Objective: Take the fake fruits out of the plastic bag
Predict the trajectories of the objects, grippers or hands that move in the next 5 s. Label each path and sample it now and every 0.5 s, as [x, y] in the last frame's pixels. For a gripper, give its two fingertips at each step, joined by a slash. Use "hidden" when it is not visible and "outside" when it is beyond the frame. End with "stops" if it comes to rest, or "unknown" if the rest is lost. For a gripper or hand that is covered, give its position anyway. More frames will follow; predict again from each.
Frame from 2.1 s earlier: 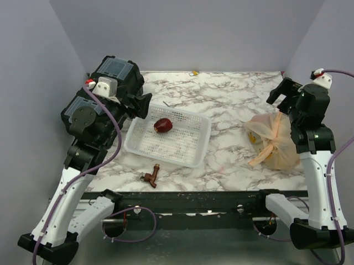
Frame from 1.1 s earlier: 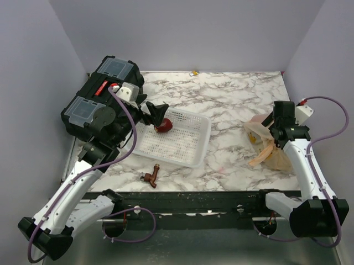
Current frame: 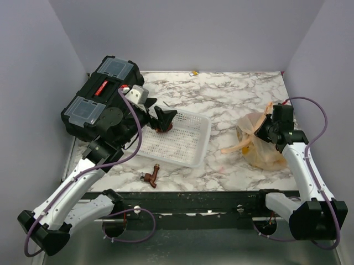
translucent orange plastic bag: [262, 140] [243, 145] [236, 147] [233, 149] [233, 149] [234, 149] [234, 149] [235, 149] [235, 149] [235, 150] [234, 147]
robot's left gripper: [158, 99]/[176, 110] [170, 105]/[187, 117] [192, 122]/[206, 137] [198, 128]/[211, 144] [202, 130]/[215, 143] [207, 135]/[220, 147] [213, 134]/[224, 149] [210, 136]/[221, 152] [218, 133]/[227, 146] [221, 137]/[229, 149] [226, 137]/[226, 137]
robot's right gripper: [256, 133]/[257, 134] [235, 140]/[235, 141] [220, 146]/[223, 147] [229, 141]/[240, 145] [223, 147]/[237, 153] [231, 147]/[232, 148] [224, 144]/[235, 148] [230, 148]/[230, 148] [233, 146]/[233, 146] [234, 146]/[234, 146] [241, 146]/[241, 146]

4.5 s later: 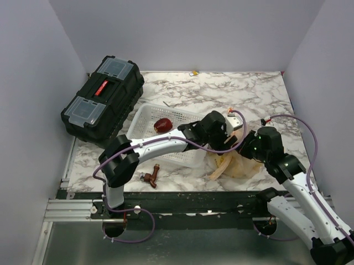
robot's left gripper: [221, 137]/[229, 148] [226, 136]/[226, 136] [222, 131]/[222, 131] [226, 135]/[226, 135] [220, 131]/[220, 131] [218, 132]/[220, 134] [225, 119]/[237, 131] [223, 120]/[231, 130] [218, 119]/[218, 119] [222, 128]/[223, 128] [222, 129]/[222, 129]
robot's right gripper: [234, 146]/[234, 146] [241, 146]/[241, 146] [244, 145]/[249, 149] [228, 141]/[240, 146] [245, 143]/[245, 143] [249, 143]/[249, 143] [248, 143]/[248, 143] [247, 144]/[247, 144] [257, 147]/[257, 147] [262, 141]/[268, 148] [240, 128]/[256, 131]

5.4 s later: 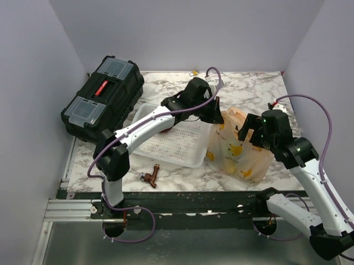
translucent orange plastic bag: [239, 146] [240, 147] [242, 149] [242, 150] [241, 151] [242, 141] [246, 121] [244, 129] [241, 131] [234, 132] [234, 133]
robot's left gripper: [223, 121]/[223, 121] [216, 126]/[216, 126] [210, 126]/[222, 134] [218, 127]/[235, 144] [225, 118]/[227, 119] [222, 107]/[223, 107] [226, 101]/[226, 101] [215, 140]/[215, 140] [217, 136]/[217, 136] [208, 137]/[208, 137] [205, 148]/[205, 148]
robot's right gripper: [240, 132]/[260, 138] [266, 137]/[266, 137] [265, 136]/[265, 136] [266, 135]/[266, 135] [266, 135]/[266, 135] [260, 122]/[260, 122] [278, 85]/[278, 85] [271, 113]/[286, 120] [245, 121]/[255, 123] [242, 155]/[248, 162] [236, 134]/[242, 138]

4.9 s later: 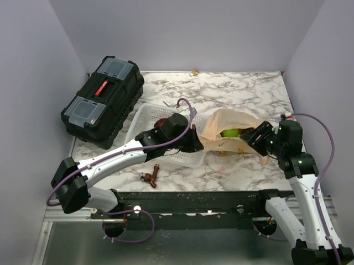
robot's left gripper: [203, 147]/[204, 147] [207, 149]/[207, 149] [207, 149]/[207, 149] [204, 157]/[204, 157] [201, 149]/[212, 155] [199, 130]/[216, 143] [208, 131]/[214, 135] [206, 128]/[206, 128] [212, 137]/[212, 137] [206, 145]/[209, 147] [209, 151]/[209, 151]
robot's right gripper: [241, 137]/[248, 143] [231, 130]/[235, 133] [235, 148]/[241, 154] [257, 132]/[268, 146] [246, 123]/[261, 131] [234, 130]/[246, 134] [238, 134]/[249, 142] [255, 139]/[263, 146] [232, 128]/[245, 133] [225, 133]/[238, 136] [230, 135]/[241, 139]

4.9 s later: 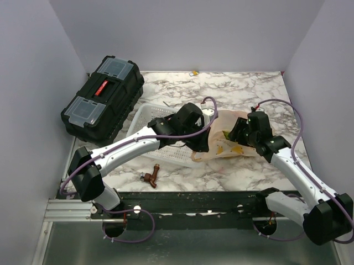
green round fake fruit: [231, 134] [232, 133] [233, 131] [234, 128] [214, 121] [185, 121] [181, 144] [179, 154] [178, 153] [167, 147] [157, 145]
robot's left gripper: [208, 150]/[209, 150] [210, 154]/[210, 154] [207, 156]/[207, 156] [205, 155]/[207, 156] [193, 140]/[205, 152] [142, 103]/[164, 115] [123, 107]/[147, 115] [124, 107]/[147, 114] [121, 107]/[146, 114] [119, 107]/[144, 114] [126, 107]/[151, 114]
robot's right gripper: [230, 135]/[240, 138] [227, 130]/[241, 137] [229, 130]/[241, 135] [230, 129]/[242, 134] [226, 112]/[238, 116] [182, 121]/[195, 120] [171, 151]/[184, 146] [175, 155]/[188, 150] [169, 149]/[185, 144] [202, 125]/[217, 124] [240, 140]/[246, 142]

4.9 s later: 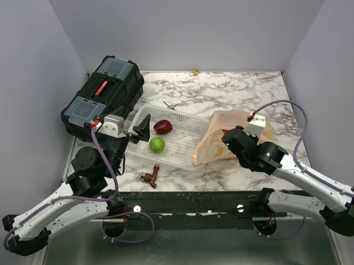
robot's left gripper: [125, 107]/[150, 114] [127, 107]/[152, 115] [127, 107]/[152, 115] [130, 108]/[155, 116] [141, 109]/[164, 119] [200, 129]/[218, 141] [218, 135]/[221, 137] [212, 155]/[212, 155] [219, 160]/[219, 161] [224, 158]/[224, 158] [223, 155]/[223, 155]
robot's right gripper: [235, 139]/[243, 142] [234, 136]/[239, 137] [217, 132]/[226, 133] [207, 142]/[220, 143] [218, 134]/[232, 136] [222, 134]/[234, 138] [230, 139]/[242, 145] [251, 120]/[259, 127] [243, 122]/[254, 128] [228, 134]/[230, 135] [236, 149]/[240, 151]

